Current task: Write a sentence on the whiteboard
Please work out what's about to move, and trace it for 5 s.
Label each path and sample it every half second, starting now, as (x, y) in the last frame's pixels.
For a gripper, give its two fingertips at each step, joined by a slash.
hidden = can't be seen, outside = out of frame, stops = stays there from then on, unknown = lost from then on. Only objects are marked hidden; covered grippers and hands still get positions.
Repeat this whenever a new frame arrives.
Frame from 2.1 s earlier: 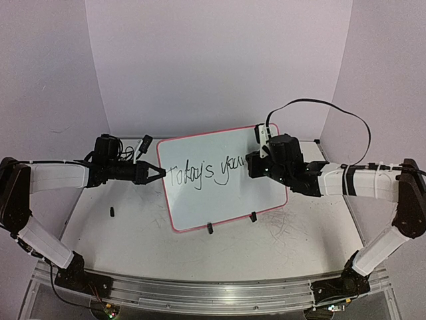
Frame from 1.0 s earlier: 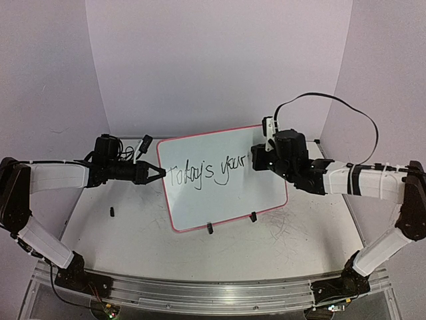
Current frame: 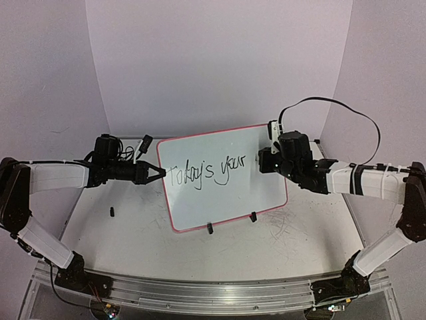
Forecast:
white marker pen: (266, 158) (264, 155) (263, 161) (265, 154) (267, 149) (272, 154) (276, 153) (277, 153) (273, 152) (272, 156) (275, 154)
robot's right gripper: (260, 153)/(262, 153) (258, 149)/(260, 149) (257, 157)/(259, 157) (262, 142)/(264, 142) (262, 144)/(264, 144) (270, 151)/(272, 151) (269, 148)/(271, 148) (270, 148)/(272, 148) (267, 146)/(269, 146) (265, 153)/(267, 153) (271, 147)/(273, 147)

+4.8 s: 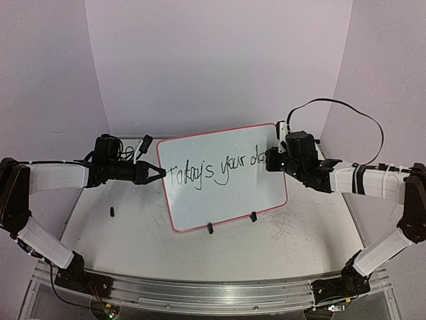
white marker pen: (274, 157) (276, 150) (280, 152) (280, 150) (279, 150) (280, 158) (283, 149) (284, 154) (277, 164) (282, 162) (291, 155)
robot's right gripper: (268, 153)/(270, 153) (271, 145)/(273, 145) (274, 152)/(276, 152) (274, 146)/(276, 146) (273, 144)/(275, 144) (274, 154)/(276, 154) (277, 144)/(279, 144) (277, 145)/(279, 145) (277, 165)/(279, 165) (269, 155)/(271, 155) (285, 151)/(287, 151)

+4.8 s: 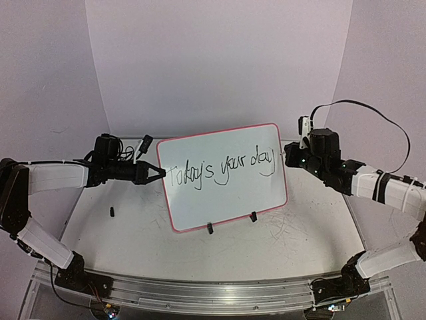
white marker pen: (293, 153) (289, 157) (301, 150) (328, 131) (319, 142) (310, 153) (310, 155) (312, 155) (309, 148) (284, 141) (243, 150)
black marker cap: (112, 212) (112, 212) (112, 212) (112, 212) (112, 212) (112, 212) (113, 212) (115, 211) (117, 186) (149, 161) (192, 188)
robot's left gripper: (164, 173)/(164, 174) (164, 173)/(164, 174) (164, 173)/(164, 174) (161, 172)/(164, 173) (133, 149)/(145, 148) (105, 200)/(122, 194) (106, 210)/(117, 208) (112, 212)/(116, 211) (114, 195)/(117, 195) (156, 144)/(157, 145) (196, 183)/(197, 186)
robot's right gripper: (286, 147)/(288, 148) (283, 151)/(285, 152) (282, 152)/(284, 152) (317, 124)/(319, 124) (312, 141)/(314, 142) (300, 147)/(301, 147) (303, 151)/(305, 151) (305, 153)/(306, 153) (306, 146)/(308, 146) (279, 130)/(280, 130) (233, 156)/(234, 156)

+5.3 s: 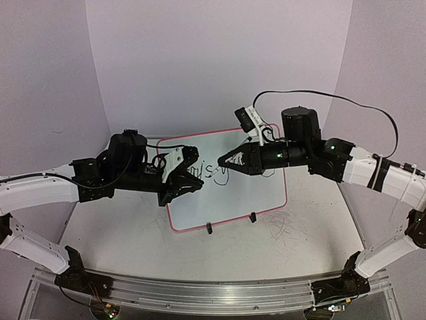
white marker pen: (228, 159) (224, 160) (220, 163) (214, 166) (207, 169) (205, 177) (221, 179) (248, 192) (275, 213) (290, 227) (278, 223)
black marker cap: (196, 187) (196, 187) (196, 187) (194, 186) (191, 186) (190, 193) (207, 192) (235, 204) (264, 225) (281, 238) (272, 233)
robot's left gripper: (200, 183)/(200, 186) (200, 182)/(201, 185) (200, 183)/(200, 186) (198, 184)/(199, 188) (195, 178)/(196, 182) (197, 190)/(198, 193) (210, 177)/(213, 185) (170, 144)/(186, 161) (172, 153)/(189, 170) (150, 143)/(168, 158) (138, 116)/(162, 131)
robot's right gripper: (220, 162)/(220, 161) (213, 166)/(215, 165) (211, 167)/(212, 167) (202, 175)/(204, 175) (195, 174)/(196, 174) (196, 187)/(198, 187) (202, 182)/(204, 182) (258, 199)/(260, 200) (291, 230)/(292, 231) (289, 227)/(293, 233) (313, 165)/(329, 181)

